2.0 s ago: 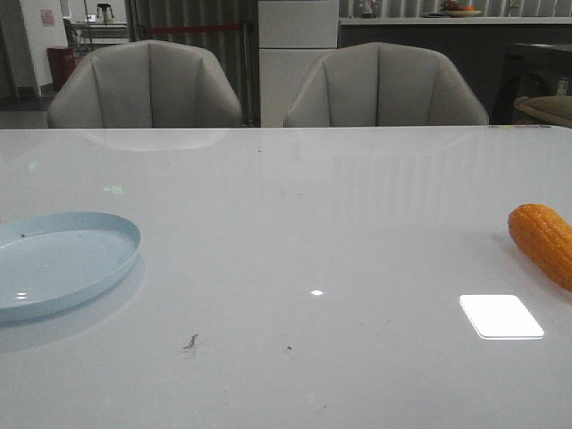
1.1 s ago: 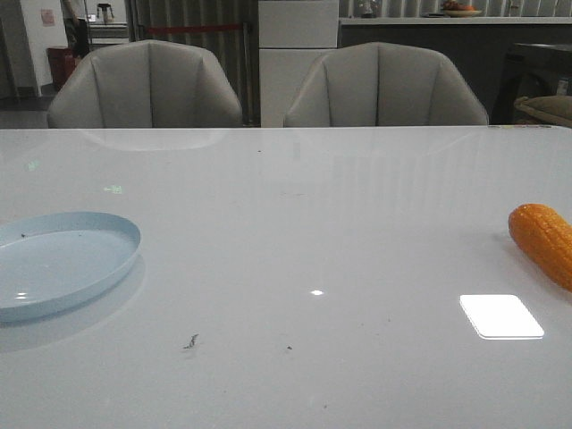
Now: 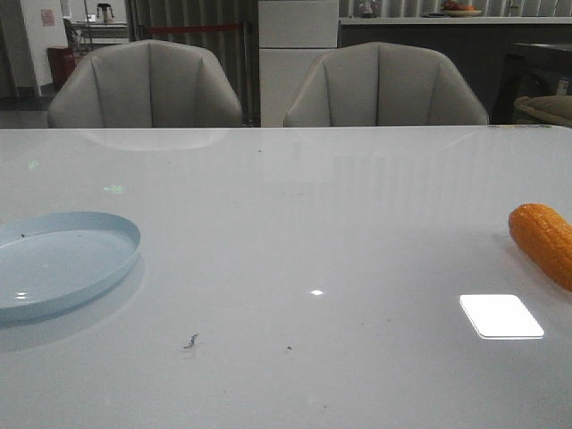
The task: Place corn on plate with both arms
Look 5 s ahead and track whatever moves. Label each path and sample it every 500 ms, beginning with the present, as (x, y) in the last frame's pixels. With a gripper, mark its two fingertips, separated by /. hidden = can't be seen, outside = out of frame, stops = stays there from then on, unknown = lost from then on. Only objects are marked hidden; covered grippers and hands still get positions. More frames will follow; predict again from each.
light blue plate: (34, 266) (34, 266) (34, 266) (34, 266) (34, 266) (34, 266) (35, 266) (37, 266) (48, 259) (100, 202) (202, 190)
robot's left gripper: outside outside outside outside outside outside/(24, 214) outside/(23, 229) outside/(11, 236) outside/(10, 226) (44, 161)/(55, 158) (148, 153)/(158, 149)

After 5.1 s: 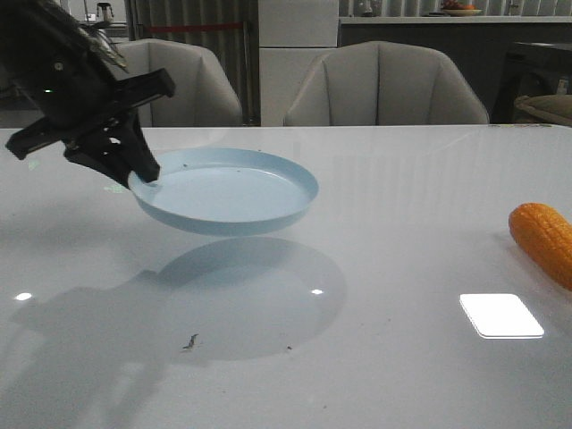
light blue plate: (223, 190) (281, 236) (286, 267) stops
orange corn cob: (558, 248) (558, 248) (558, 248) (558, 248) (558, 248) (558, 248) (558, 248) (556, 248) (552, 248) (484, 140) (348, 124)
robot's left gripper: (172, 156)/(182, 152) (229, 194)/(240, 190) (223, 238)/(255, 227) (173, 103)/(208, 87) outside outside outside stops
robot's right gripper: outside outside outside outside outside outside (559, 127)/outside (525, 228)/outside (529, 245)/outside (467, 113)/(507, 118) (292, 124)/(333, 126)

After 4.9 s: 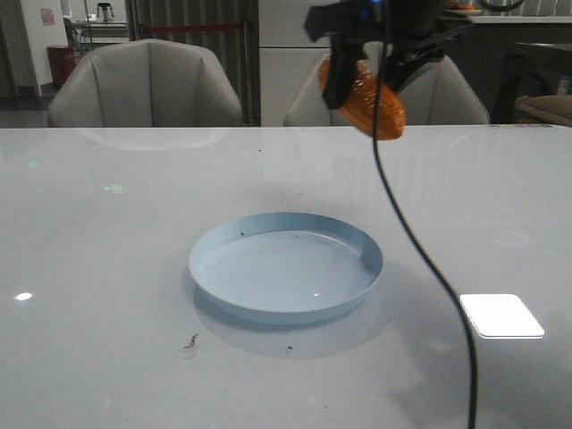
orange corn cob: (362, 97) (292, 231) (294, 248) stops
robot's right gripper: (322, 98)/(362, 101) (255, 234)/(296, 230) (256, 252)/(299, 246) (239, 92)/(284, 95) outside outside outside stops

